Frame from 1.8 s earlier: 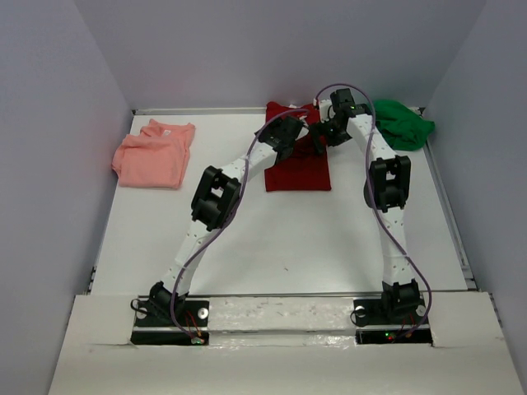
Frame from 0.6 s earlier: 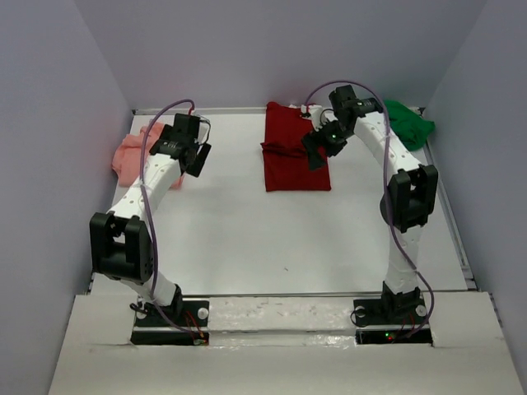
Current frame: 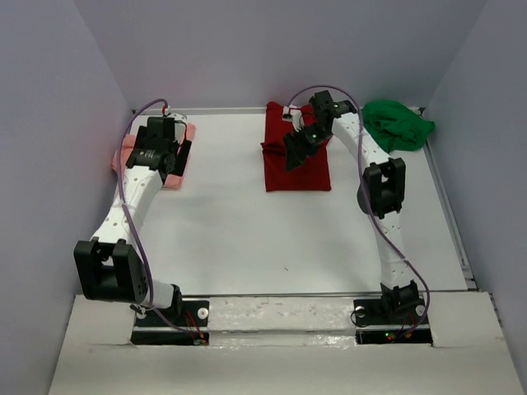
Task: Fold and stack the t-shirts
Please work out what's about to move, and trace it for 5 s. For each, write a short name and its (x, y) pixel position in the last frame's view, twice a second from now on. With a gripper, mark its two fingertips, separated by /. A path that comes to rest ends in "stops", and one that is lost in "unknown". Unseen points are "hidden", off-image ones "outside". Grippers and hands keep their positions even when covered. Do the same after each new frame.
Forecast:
robot's left gripper: (143, 158)/(172, 166) (143, 157)/(172, 166) (145, 159)/(173, 167) (147, 160)/(175, 169) (165, 160)/(190, 169) (224, 179)/(240, 192) (251, 184)/(262, 195) (267, 180)/(276, 189) (270, 186)/(277, 194) (264, 188)/(271, 196) (269, 192)/(269, 193)
robot's right gripper: (285, 171)/(296, 161) (279, 174)/(289, 165) (281, 170)/(294, 159) (290, 143)/(307, 128) (298, 145)/(316, 129) (322, 171)/(344, 158) (334, 181)/(353, 174) (327, 187)/(341, 183) (326, 185)/(339, 181) (326, 187)/(338, 184) (326, 188)/(337, 185)

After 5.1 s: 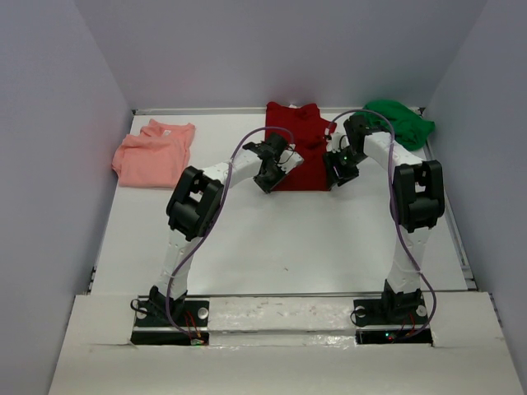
dark red t-shirt: (297, 148) (297, 148) (297, 148) (298, 149) (298, 151) (296, 155) (296, 162) (296, 168) (298, 176) (299, 173) (299, 170)
robot's left gripper: (269, 193)/(269, 193) (269, 193)/(269, 193) (270, 193)/(270, 193) (269, 194)/(269, 194) (268, 193)/(268, 193) (261, 198)/(261, 198) (261, 200)/(261, 200) (264, 207)/(264, 207) (262, 214)/(262, 214) (264, 197)/(264, 197) (265, 180)/(265, 180)
robot's right gripper: (326, 188)/(337, 185) (324, 188)/(334, 186) (319, 189)/(327, 188) (327, 193)/(327, 193) (329, 193)/(329, 193) (333, 190)/(333, 190) (336, 196)/(336, 196) (340, 199)/(340, 199) (345, 203)/(345, 203) (347, 194)/(347, 193) (347, 176)/(347, 176)

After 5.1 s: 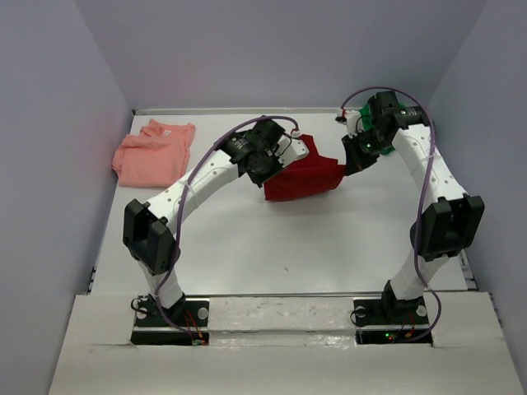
dark red t-shirt: (299, 170) (296, 168) (294, 166) (296, 163) (296, 161) stops
robot's left gripper: (264, 179)/(264, 179) (256, 167)/(256, 167) (251, 151)/(251, 151) (260, 147)/(260, 147) (260, 134)/(260, 134) (259, 139)/(259, 139) (263, 140)/(263, 140) (259, 133)/(260, 134) (255, 120)/(268, 135) (202, 101)/(223, 115) (117, 160)/(146, 164)
robot's right gripper: (346, 173)/(346, 173) (335, 156)/(335, 156) (329, 147)/(329, 147) (329, 146)/(329, 146) (329, 139)/(329, 139) (327, 141)/(327, 141) (329, 139)/(329, 139) (323, 143)/(335, 137) (323, 144)/(339, 137) (337, 127)/(354, 114) (309, 156)/(313, 135)

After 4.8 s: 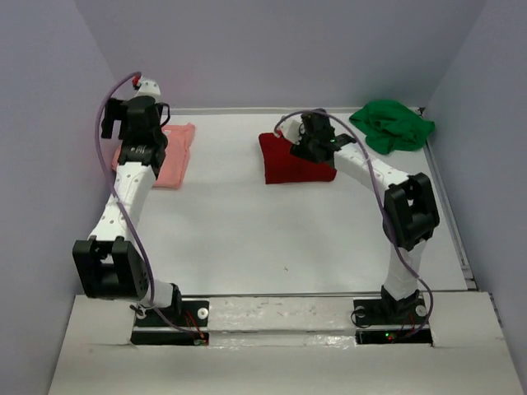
robot's left gripper: (108, 122)/(139, 125) (115, 173)/(144, 176) (116, 172)/(145, 174) (118, 171)/(148, 174) (118, 157)/(149, 161) (144, 153)/(173, 161) (175, 160)/(199, 168) stops
robot's right gripper: (316, 149)/(326, 129) (305, 149)/(307, 129) (293, 158)/(293, 139) (292, 156)/(292, 138) (294, 135)/(297, 116) (334, 123)/(345, 103) (307, 137)/(315, 124) (286, 193)/(290, 184) (272, 189)/(275, 180) (265, 189)/(271, 174) (264, 182)/(270, 165)

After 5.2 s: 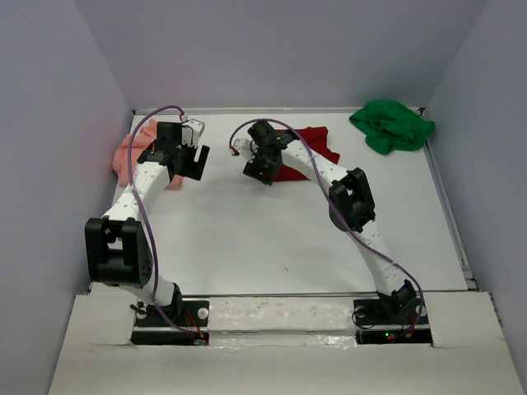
dark red t-shirt: (297, 155) (297, 155) (297, 155) (299, 154) (301, 154) (304, 153) (305, 153) (307, 149) (302, 153) (298, 156) (297, 157)
robot's left gripper: (175, 164)/(199, 172) (175, 164)/(199, 172) (176, 163)/(200, 171) (178, 163)/(202, 172) (181, 163)/(204, 172) (187, 163)/(209, 172) (214, 176)/(231, 182) (229, 173)/(244, 177) (245, 181)/(256, 180) (255, 179)/(263, 174) (257, 169)/(263, 159)
robot's right gripper: (264, 184)/(270, 167) (259, 186)/(265, 170) (259, 181)/(265, 166) (264, 179)/(270, 163) (274, 180)/(276, 175) (278, 178)/(278, 178) (281, 177)/(281, 177) (282, 169)/(282, 169) (276, 166)/(276, 166) (270, 171)/(270, 170) (270, 171)/(270, 171)

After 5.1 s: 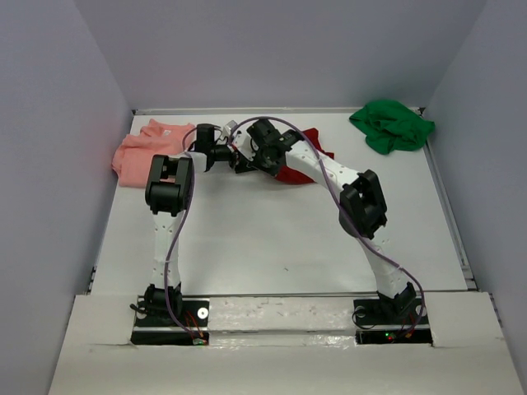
robot's left gripper: (259, 167)/(263, 157) (272, 167)/(274, 156) (270, 171)/(273, 158) (265, 168)/(269, 156) (263, 168)/(268, 156) (272, 185)/(278, 174) (268, 176)/(273, 165) (268, 174)/(273, 163) (265, 166)/(269, 155) (269, 160)/(272, 149) (275, 164)/(278, 152)
robot's right gripper: (270, 171)/(270, 171) (270, 175)/(270, 175) (270, 172)/(271, 172) (271, 163)/(271, 163) (274, 161)/(274, 161) (277, 153)/(277, 152) stops

